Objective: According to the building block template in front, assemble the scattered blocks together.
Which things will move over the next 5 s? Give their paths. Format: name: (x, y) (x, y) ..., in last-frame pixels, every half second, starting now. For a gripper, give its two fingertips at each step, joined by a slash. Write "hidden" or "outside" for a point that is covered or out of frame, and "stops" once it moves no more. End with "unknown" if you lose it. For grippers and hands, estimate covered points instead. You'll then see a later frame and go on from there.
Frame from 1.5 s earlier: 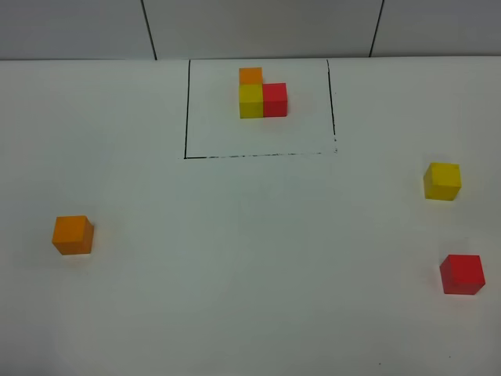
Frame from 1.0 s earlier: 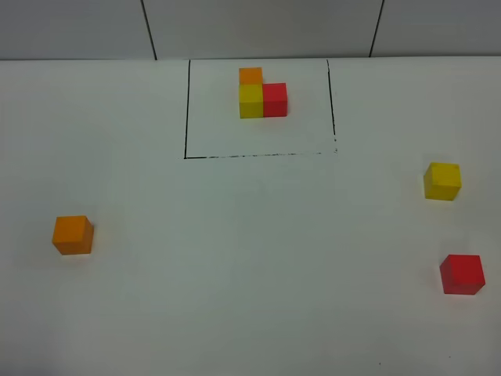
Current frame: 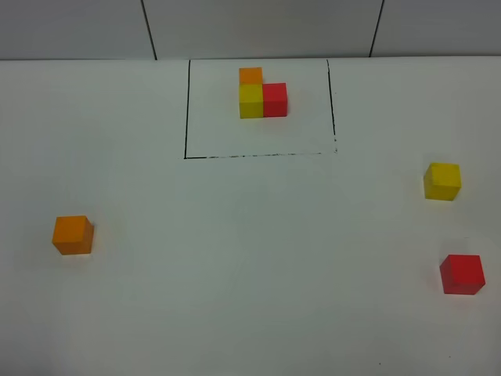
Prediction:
orange block: (74, 235) (74, 235) (74, 235) (74, 235) (74, 235) (74, 235) (74, 235) (74, 235) (93, 212) (123, 183) (195, 174)
left gripper: outside outside (63, 205)/(0, 205) (75, 223)/(1, 221) (86, 225)/(16, 226) (87, 232)/(28, 233) (88, 239)/(41, 240) (88, 246)/(54, 247) (106, 221)/(78, 215) (132, 195)/(113, 177) (203, 191)/(189, 166)

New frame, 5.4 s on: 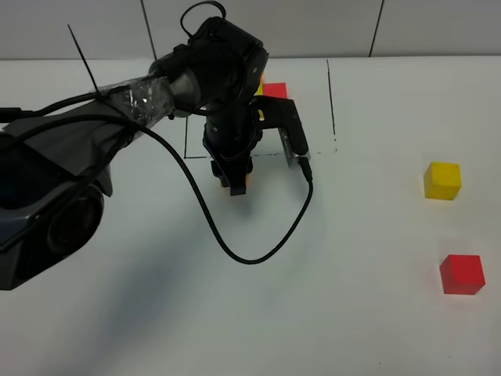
orange block: (235, 170) (250, 174) (250, 174) (251, 172) hidden (251, 172) stops
left gripper: (238, 193)/(233, 163) (247, 197)/(250, 166) (246, 197)/(250, 166) (246, 196)/(252, 163) (254, 195)/(252, 151) (233, 146)/(212, 113) (163, 89)/(129, 60) (80, 123)/(39, 100) outside outside outside

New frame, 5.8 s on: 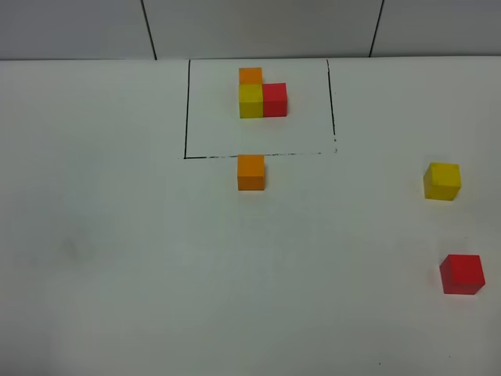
right gripper: outside outside outside outside outside outside outside (492, 252)/(499, 262) (432, 184)/(499, 185) (404, 185)/(478, 184) (410, 191)/(475, 191)

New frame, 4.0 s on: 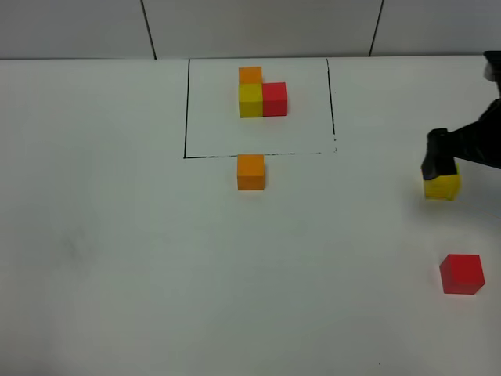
yellow block: (442, 181) (442, 181) (442, 181) (442, 181) (373, 202) (311, 214) (267, 213) (253, 209) (252, 206) (250, 203) (251, 200)
right gripper: (427, 178)/(499, 179) (403, 186)/(477, 184) (411, 192)/(474, 191) (428, 191)/(461, 190) (357, 214)/(392, 211) (293, 226)/(329, 223) (250, 224)/(285, 222) (236, 221)/(270, 219) (236, 219)/(269, 217) (233, 217)/(267, 215) (235, 214)/(268, 213)

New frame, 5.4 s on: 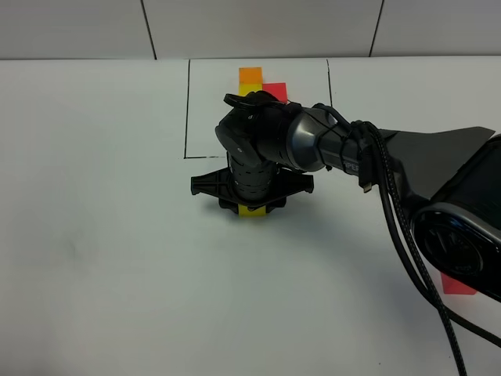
right gripper: (236, 212)/(268, 211) (236, 212)/(270, 211) (236, 211)/(270, 211) (236, 210)/(269, 209) (236, 209)/(268, 209) (236, 209)/(268, 209) (243, 204)/(294, 199) (251, 198)/(321, 189) (282, 212)/(363, 202) (350, 255)/(431, 250) (408, 292)/(487, 291)

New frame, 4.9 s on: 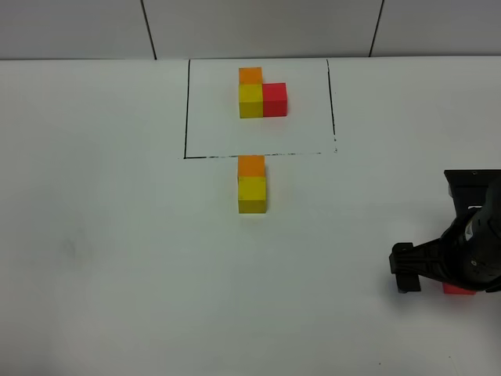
red block: (462, 274) (462, 274) (462, 274) (462, 274) (463, 275) (463, 275) hidden (329, 194) (297, 194) (291, 193) (287, 193)
right gripper: (407, 291)/(487, 291) (414, 295)/(489, 290) (424, 295)/(494, 286) (424, 294)/(495, 288) (430, 292)/(488, 291) (441, 279)/(467, 267) (415, 251)/(412, 220) (343, 222)/(329, 186) (312, 217)/(301, 186) (302, 218)/(296, 186) (298, 218)/(293, 186)

